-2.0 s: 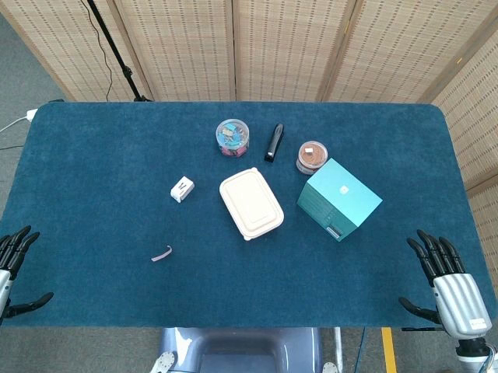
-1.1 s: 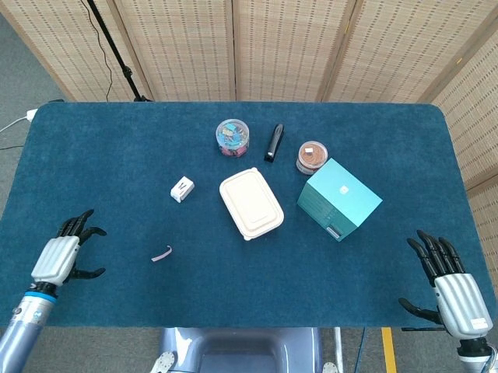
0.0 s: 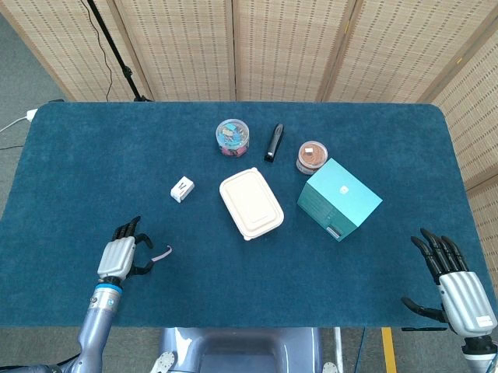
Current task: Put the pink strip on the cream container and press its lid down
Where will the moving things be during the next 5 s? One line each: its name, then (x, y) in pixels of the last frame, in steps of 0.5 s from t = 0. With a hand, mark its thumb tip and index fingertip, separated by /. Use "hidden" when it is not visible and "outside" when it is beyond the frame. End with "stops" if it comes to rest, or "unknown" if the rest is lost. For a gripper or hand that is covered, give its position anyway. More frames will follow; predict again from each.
pink strip: (163, 255) (163, 255) (163, 255) (163, 254) (163, 255) (163, 254) (166, 233) (186, 205) (218, 196) hidden hidden
left robot hand: (153, 262)/(152, 247) (157, 263)/(156, 255) (156, 261)/(156, 256) (159, 260)/(159, 254) (158, 258)/(160, 252) (158, 255)/(160, 250) (159, 232)/(162, 228) (182, 199)/(186, 193) (214, 191)/(220, 184) (245, 197)/(250, 191) (252, 199)/(257, 195)
right robot hand: (402, 298)/(412, 238) (403, 298)/(413, 237) (403, 298)/(413, 237) (402, 298)/(413, 237) (402, 299)/(412, 238) (402, 299)/(412, 238) (403, 298)/(413, 237) (404, 295)/(416, 233) (408, 291)/(421, 230) (413, 290)/(428, 227) (415, 290)/(430, 227)

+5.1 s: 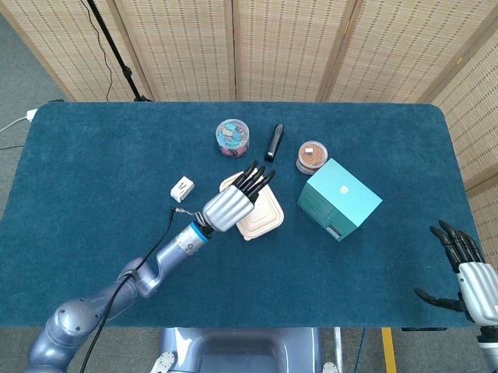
left robot hand: (252, 200)/(258, 195) (255, 201)/(274, 179) (239, 199)/(265, 169) (171, 193)/(192, 150) (108, 225)/(109, 170) (72, 248)/(55, 188) (65, 253)/(44, 191) (64, 254)/(43, 191) (63, 253)/(41, 190) (62, 253)/(40, 189) (65, 254)/(45, 191)
right robot hand: (415, 290)/(430, 227) (415, 290)/(432, 228) (413, 291)/(427, 229) (409, 287)/(420, 227) (390, 269)/(389, 211) (345, 255)/(328, 201) (301, 240)/(279, 197) (267, 221)/(250, 193) (258, 214)/(244, 189) (254, 215)/(241, 195) (254, 217)/(243, 198)

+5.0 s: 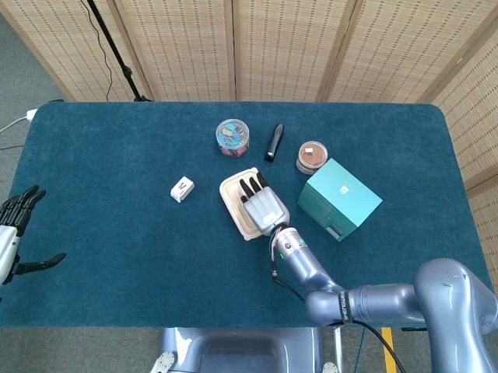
robot's right hand: (250, 199) (254, 200) (259, 195) (258, 200) (261, 195) (257, 200) (254, 203) (253, 197) (247, 202) (248, 201) (252, 197)

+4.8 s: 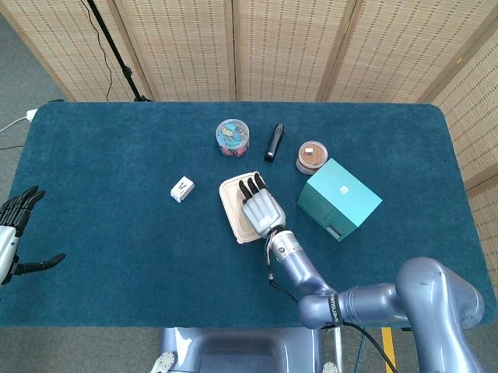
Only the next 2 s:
left robot hand: (65, 255)/(44, 192) (65, 255)/(44, 192) (62, 256)/(42, 194) (55, 265)/(33, 204) (44, 272)/(18, 213)
right robot hand: (254, 219)/(244, 201) (258, 214)/(247, 195) (265, 207)/(246, 170) (317, 228)/(301, 172) (386, 256)/(395, 200)

